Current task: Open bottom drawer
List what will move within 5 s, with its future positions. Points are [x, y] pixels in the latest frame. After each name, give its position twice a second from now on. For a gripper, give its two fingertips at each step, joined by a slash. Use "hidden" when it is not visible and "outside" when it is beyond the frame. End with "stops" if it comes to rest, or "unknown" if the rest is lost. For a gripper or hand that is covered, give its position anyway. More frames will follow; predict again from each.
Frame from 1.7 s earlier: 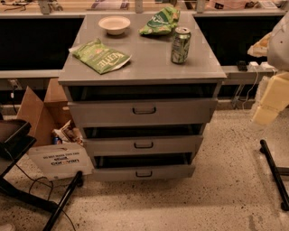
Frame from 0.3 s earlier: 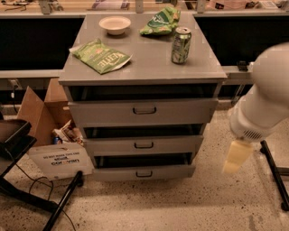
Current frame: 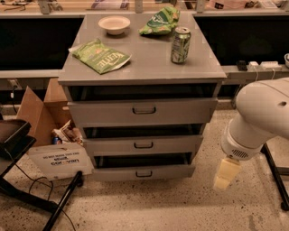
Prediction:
robot gripper with yellow fingers: [219, 189]/[227, 131] [216, 191]/[223, 132] [209, 196]/[217, 142] [201, 201]/[210, 155] [199, 201]/[207, 158] [192, 203]/[198, 162] [186, 203]/[189, 165] [179, 202]/[182, 167] [173, 199]/[176, 166] [174, 197]/[175, 165] [176, 194]/[176, 165]

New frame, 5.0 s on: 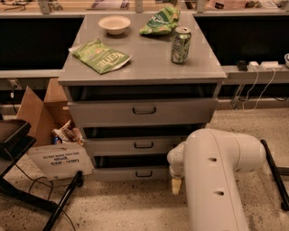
gray drawer with black handle: [144, 168] [144, 168] [144, 170] [144, 173] [144, 176] [144, 176] [144, 177] [144, 177] [144, 177] [144, 178] [144, 180]
robot gripper with yellow fingers: [176, 194]/[176, 165] [175, 189]/[175, 166] [177, 184]/[176, 171] [178, 182]/[178, 176] [180, 188]/[179, 180] [180, 188]/[179, 180] [179, 191]/[179, 176] [179, 196]/[179, 171] [182, 203]/[183, 176] [187, 207]/[187, 185] [188, 199]/[188, 191]

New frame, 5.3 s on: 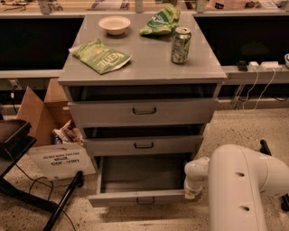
gray drawer with black handle: [144, 182] [145, 185] [145, 186] [145, 186] [145, 187] stops
robot gripper with yellow fingers: [189, 199]/[188, 193] [190, 205]/[189, 198] [191, 208]/[190, 200] [190, 212]/[189, 196] [188, 221]/[189, 189] [189, 225]/[190, 195] [190, 221]/[191, 201] [193, 215]/[193, 207] [201, 212]/[201, 205] outside outside

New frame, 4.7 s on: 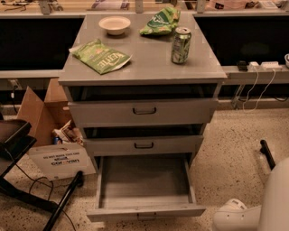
gray drawer with black handle: [145, 189] [145, 189] [145, 189] [145, 189] [145, 189] [145, 189] [145, 189] [145, 189] [145, 190] [145, 194] [145, 199]
robot gripper with yellow fingers: outside outside [212, 229]/[210, 226] [206, 229]/[204, 218] [197, 229]/[194, 209] [193, 229]/[189, 200] [191, 229]/[188, 198] [190, 229]/[187, 198] [193, 229]/[191, 208] [196, 229]/[195, 219] [197, 229]/[196, 228]

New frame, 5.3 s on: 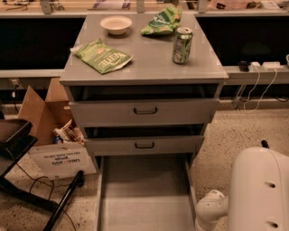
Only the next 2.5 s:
robot gripper with yellow fingers: [200, 229]/[199, 229] [200, 229]/[199, 229] [200, 229]/[199, 229] [204, 229]/[201, 220] [219, 229]/[217, 212] [232, 229]/[229, 208]

